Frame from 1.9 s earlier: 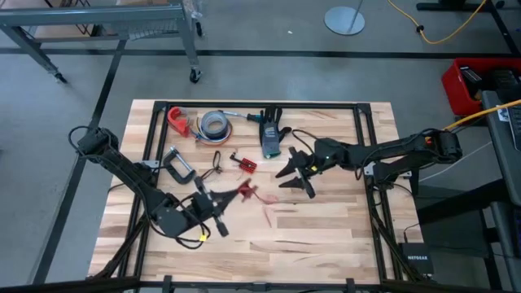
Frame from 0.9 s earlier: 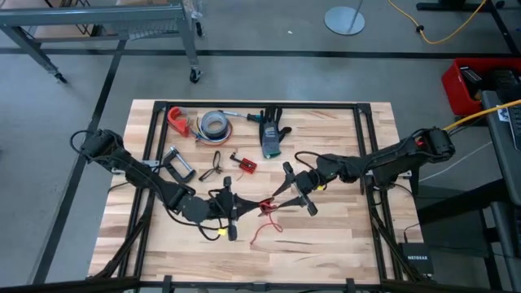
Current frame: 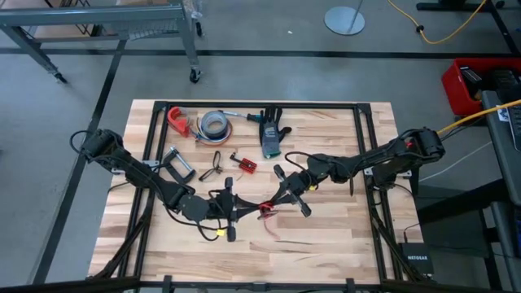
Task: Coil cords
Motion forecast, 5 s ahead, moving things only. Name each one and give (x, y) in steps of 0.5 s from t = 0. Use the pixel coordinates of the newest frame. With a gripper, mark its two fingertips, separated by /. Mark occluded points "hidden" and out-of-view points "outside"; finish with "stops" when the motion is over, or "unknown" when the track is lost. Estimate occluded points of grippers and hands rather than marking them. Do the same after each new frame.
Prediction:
spool of red wire: (266, 210) (265, 207) (269, 209) (271, 203) (274, 190) (276, 176) (278, 171) stops
robot's left gripper: (259, 205)/(260, 206) (258, 198)/(259, 201) (248, 182)/(250, 187) (244, 192)/(246, 197) (246, 193)/(248, 197) (261, 193)/(263, 196) (270, 191)/(272, 194) (272, 192)/(274, 195) (272, 192)/(274, 195) (273, 193)/(273, 194) (270, 186)/(270, 186)
robot's right gripper: (269, 206)/(268, 206) (268, 206)/(268, 205) (273, 206)/(273, 206) (273, 198)/(273, 197) (281, 179)/(280, 179) (281, 167)/(281, 166) stops

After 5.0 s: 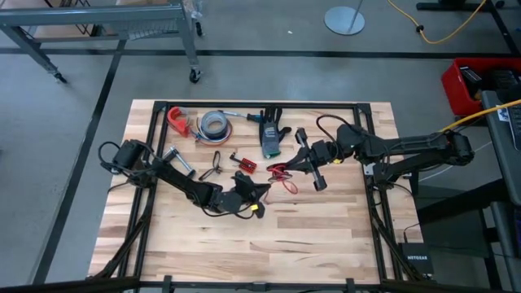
spool of red wire: (278, 173) (284, 174) (289, 176) (286, 172) (280, 167) (274, 162) (268, 157) (269, 155) (268, 160) (268, 162) (267, 170)
robot's left gripper: (270, 186)/(270, 186) (257, 181)/(257, 181) (252, 174)/(252, 174) (251, 171)/(251, 171) (255, 172)/(255, 172) (259, 170)/(259, 170) (267, 176)/(267, 176) (268, 176)/(268, 176) (255, 172)/(255, 172) (247, 178)/(247, 178) (243, 173)/(243, 173)
robot's right gripper: (282, 167)/(282, 167) (287, 172)/(287, 172) (295, 176)/(295, 176) (293, 173)/(293, 172) (287, 161)/(287, 161) (278, 156)/(278, 156) (273, 146)/(273, 146) (275, 153)/(275, 152) (274, 160)/(274, 160) (274, 159)/(274, 158) (272, 168)/(272, 168)

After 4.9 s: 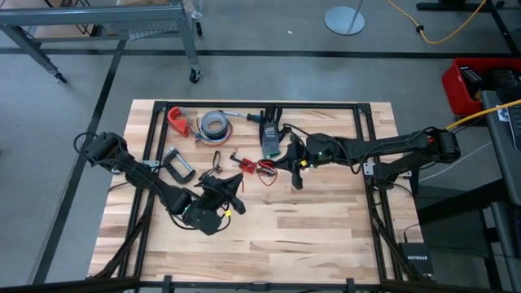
spool of red wire: (266, 168) (268, 175) (268, 174) (268, 172) (269, 172) (270, 172) (270, 173) (269, 175) (272, 169) (274, 162) (274, 158)
robot's left gripper: (242, 175)/(242, 175) (243, 172)/(243, 172) (244, 174)/(244, 174) (246, 182)/(246, 182) (245, 181)/(245, 181) (243, 182)/(243, 182) (246, 175)/(246, 175) (247, 168)/(247, 168) (245, 179)/(246, 181) (252, 180)/(257, 186) (256, 185)/(260, 190)
robot's right gripper: (272, 165)/(272, 165) (273, 172)/(273, 172) (274, 170)/(274, 170) (274, 169)/(274, 169) (275, 169)/(275, 169) (276, 168)/(276, 168) (277, 170)/(277, 170) (275, 174)/(275, 174) (277, 170)/(277, 170) (279, 158)/(279, 157) (280, 155)/(280, 155)

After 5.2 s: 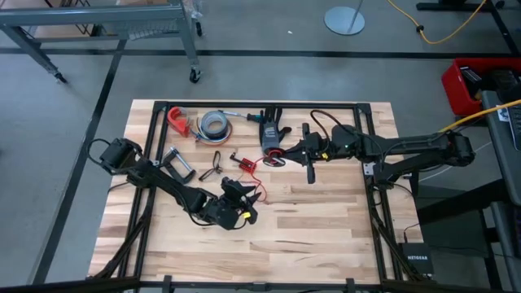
spool of red wire: (274, 158) (276, 164) (275, 170) (264, 172) (259, 168) (259, 169) (259, 170) (263, 169) (268, 168) (273, 167) (283, 181)
robot's left gripper: (256, 187)/(261, 192) (258, 191)/(258, 191) (263, 185)/(263, 185) (270, 183)/(270, 183) (270, 182)/(270, 182) (271, 180)/(271, 180) (271, 178)/(271, 178) (272, 180)/(272, 180) (266, 186)/(266, 186) (261, 186)/(261, 186) (260, 184)/(260, 184)
robot's right gripper: (280, 155)/(280, 154) (281, 159)/(281, 159) (283, 169)/(283, 168) (271, 170)/(271, 170) (264, 165)/(264, 165) (264, 162)/(264, 162) (265, 170)/(265, 170) (262, 167)/(262, 166) (264, 165)/(264, 164) (278, 165)/(278, 164) (289, 179)/(289, 179)

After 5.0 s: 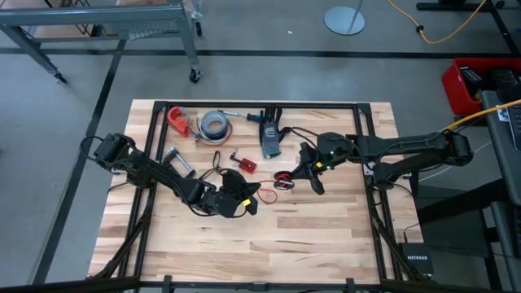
spool of red wire: (283, 181) (280, 177) (271, 171) (260, 165) (257, 160) (255, 159) (253, 157) (254, 160) (259, 173) (260, 177) (264, 182)
robot's left gripper: (260, 184)/(260, 184) (264, 180)/(264, 180) (266, 174)/(266, 174) (267, 172)/(267, 172) (267, 171)/(267, 171) (267, 173)/(267, 173) (265, 174)/(267, 176) (265, 182)/(267, 185) (263, 192)/(266, 198) (262, 193)/(266, 201) (262, 197)/(266, 204)
robot's right gripper: (289, 179)/(289, 179) (287, 175)/(287, 175) (278, 169)/(278, 169) (268, 167)/(268, 166) (263, 161)/(263, 160) (261, 158)/(261, 158) (258, 158)/(258, 158) (259, 160)/(259, 160) (263, 173)/(263, 172) (263, 174)/(263, 174) (266, 180)/(266, 180)

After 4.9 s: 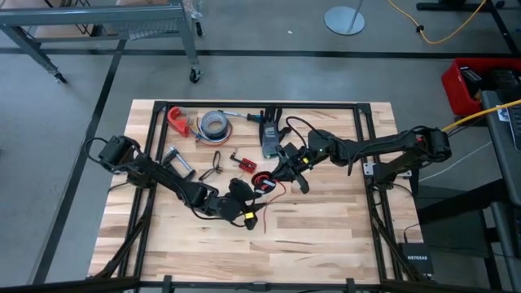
spool of red wire: (264, 182) (265, 183) (265, 184) (264, 182) (265, 184) (274, 184) (277, 182) (277, 178) (271, 173) (262, 170) (260, 171)
robot's left gripper: (262, 196)/(266, 203) (262, 197)/(266, 204) (262, 197)/(265, 204) (262, 197)/(265, 203) (263, 200)/(263, 200) (262, 199)/(262, 199) (254, 196)/(254, 196) (250, 193)/(250, 193) (258, 192)/(258, 192) (270, 190)/(270, 190) (271, 186)/(271, 186)
robot's right gripper: (266, 180)/(266, 180) (265, 177)/(265, 177) (268, 182)/(268, 182) (267, 180)/(267, 179) (268, 181)/(268, 181) (277, 181)/(277, 181) (281, 180)/(281, 180) (286, 178)/(286, 178) (278, 169)/(278, 169) (268, 169)/(268, 169) (266, 170)/(266, 170)

